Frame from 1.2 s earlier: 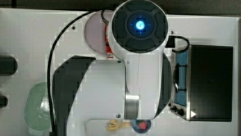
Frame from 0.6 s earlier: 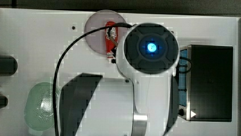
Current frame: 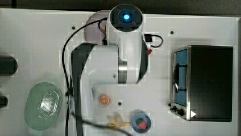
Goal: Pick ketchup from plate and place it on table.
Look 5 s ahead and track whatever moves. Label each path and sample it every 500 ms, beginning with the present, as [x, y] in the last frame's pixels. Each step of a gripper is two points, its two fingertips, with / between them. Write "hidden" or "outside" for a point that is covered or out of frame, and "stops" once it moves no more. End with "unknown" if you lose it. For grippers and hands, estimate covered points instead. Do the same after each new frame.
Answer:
red ketchup bottle: hidden hidden hidden hidden [110, 33] hidden hidden hidden hidden hidden [128, 78]
gripper: [128, 62]/[111, 49] [124, 53]/[107, 47] [126, 48]/[110, 45] [120, 45]/[105, 43] [117, 40]/[105, 39] [117, 36]/[107, 35] [122, 44]/[110, 43] [132, 46]/[118, 40] [138, 66]/[125, 59] [133, 84]/[124, 77] [135, 87]/[122, 78]

